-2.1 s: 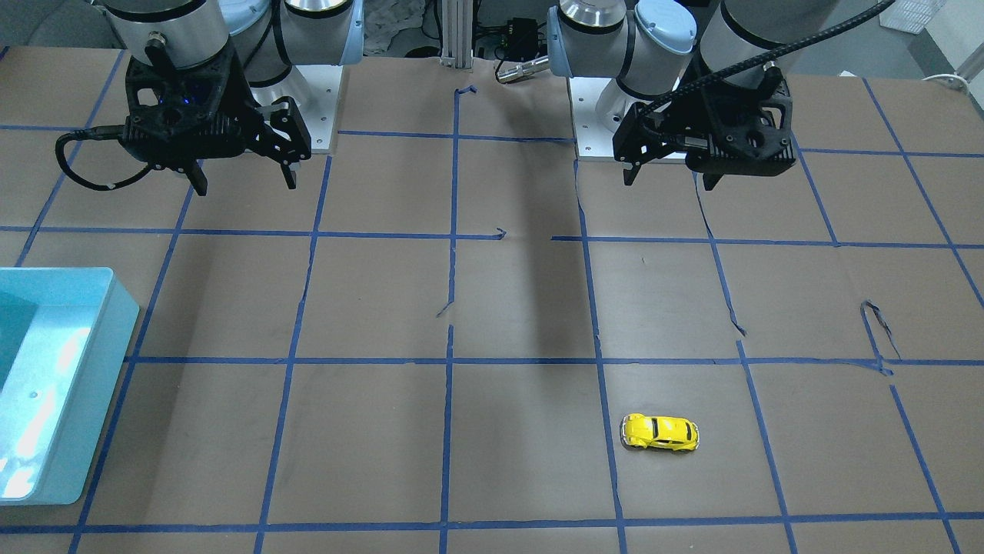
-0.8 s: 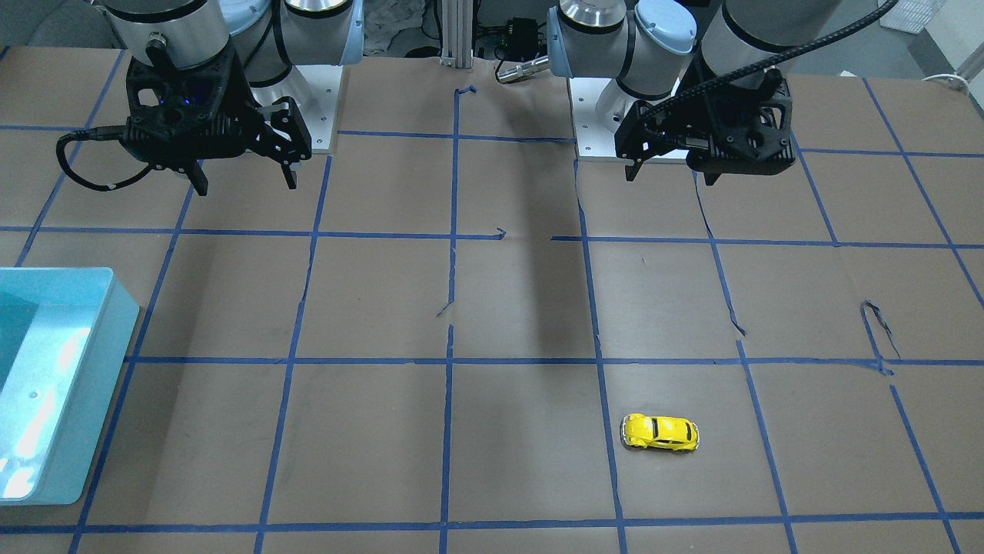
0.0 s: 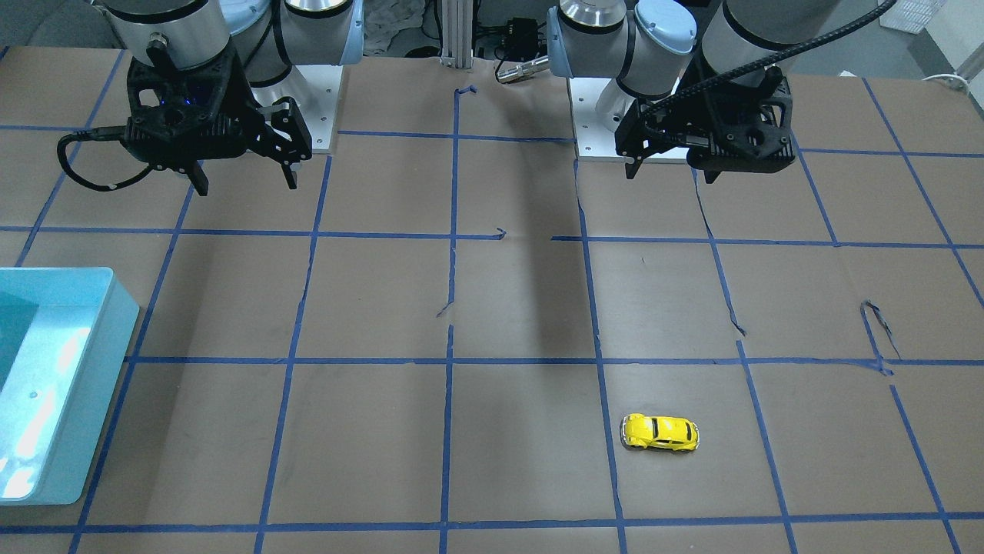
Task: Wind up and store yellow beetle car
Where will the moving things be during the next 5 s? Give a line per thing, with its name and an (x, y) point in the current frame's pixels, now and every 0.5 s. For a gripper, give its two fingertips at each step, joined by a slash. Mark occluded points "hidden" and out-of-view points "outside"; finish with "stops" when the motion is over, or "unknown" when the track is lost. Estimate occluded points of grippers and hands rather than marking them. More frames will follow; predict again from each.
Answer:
robot's left gripper: (703, 177)/(631, 174) (703, 179)/(631, 175) (702, 187)/(631, 184) (706, 229)/(639, 242) (714, 265)/(677, 311) (687, 300)/(678, 356) (679, 346)/(685, 404) (669, 378)/(681, 435) (663, 394)/(677, 450) (661, 402)/(672, 446) (661, 417)/(667, 444)

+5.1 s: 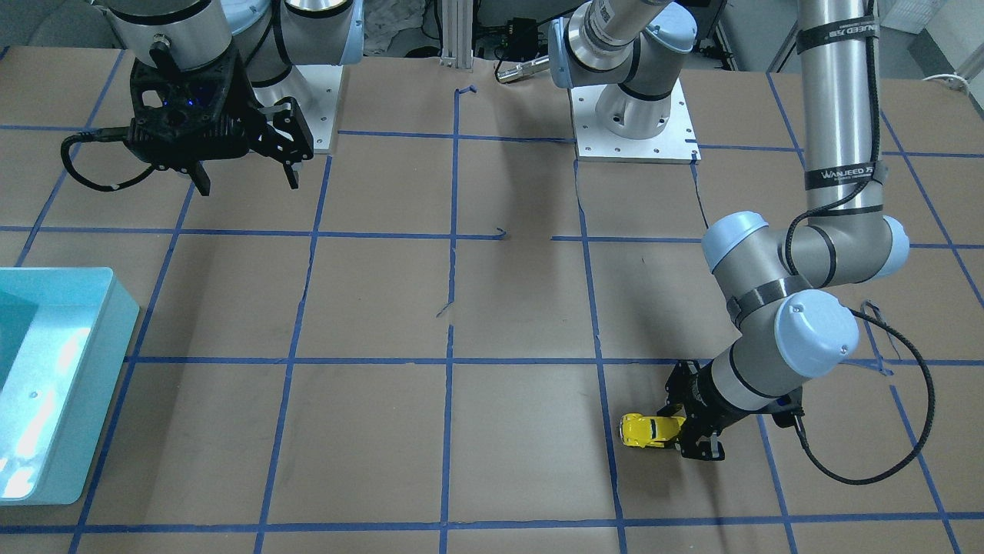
yellow beetle toy car: (657, 431) (608, 433) (582, 435) (600, 440) (617, 444) (647, 444) (679, 443) (720, 439) (610, 427) (462, 412) (316, 397)
robot's left gripper: (655, 419)/(662, 446) (594, 420)/(601, 448) (582, 420)/(585, 448) (596, 425)/(599, 453) (619, 430)/(624, 458) (645, 431)/(651, 459) (681, 430)/(689, 457) (723, 427)/(730, 453) (769, 421)/(779, 448) (777, 403)/(803, 461) (817, 368)/(810, 421)

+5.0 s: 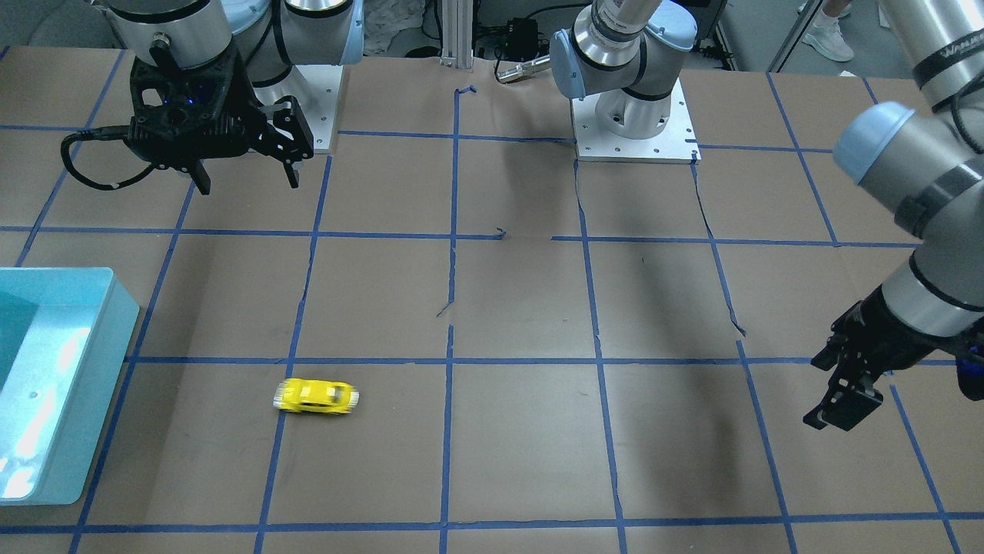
yellow beetle toy car: (317, 397) (269, 387) (221, 376) (197, 371) stops
robot's left gripper: (815, 369)/(810, 423) (842, 301)/(793, 341) (833, 252)/(764, 276) (715, 226)/(639, 231) (664, 221)/(590, 213) (703, 212)/(630, 213) (720, 211)/(649, 216) (719, 212)/(648, 216) (718, 213)/(648, 218) stops
robot's right gripper: (292, 184)/(211, 190) (292, 184)/(212, 190) (290, 184)/(209, 190) (273, 205)/(193, 204) (257, 289)/(195, 264) (225, 347)/(196, 296) (198, 359)/(188, 304) (164, 380)/(162, 325) (174, 393)/(172, 340) (190, 394)/(187, 346) (207, 379)/(204, 350)

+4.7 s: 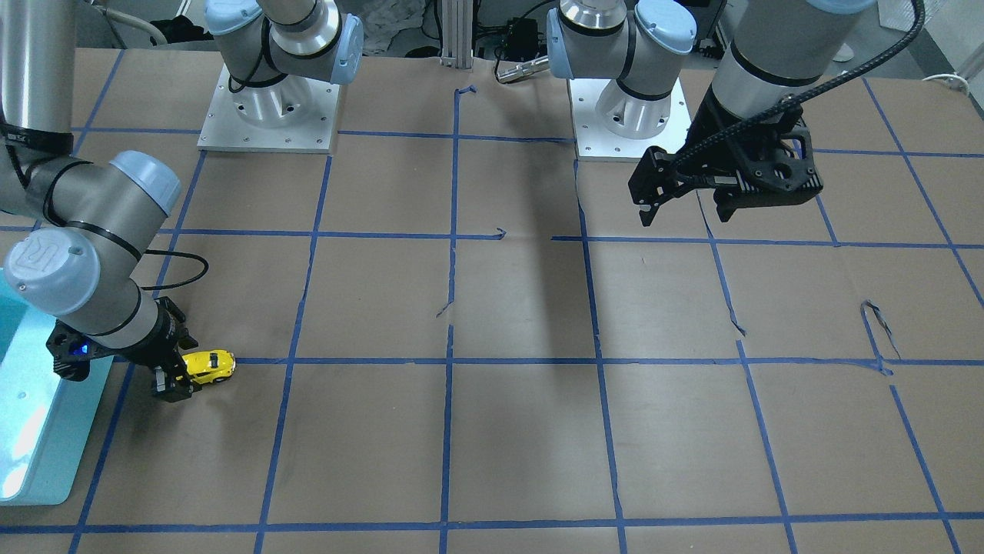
yellow beetle toy car: (198, 369) (202, 365) (173, 347) (80, 337) (40, 344) (34, 360) (28, 376) (27, 374) stops
robot's right gripper: (198, 384)/(195, 349) (208, 378)/(205, 352) (187, 363)/(183, 336) (77, 359)/(74, 328) outside outside outside outside outside (189, 341)/(140, 299) (308, 226)/(224, 220)

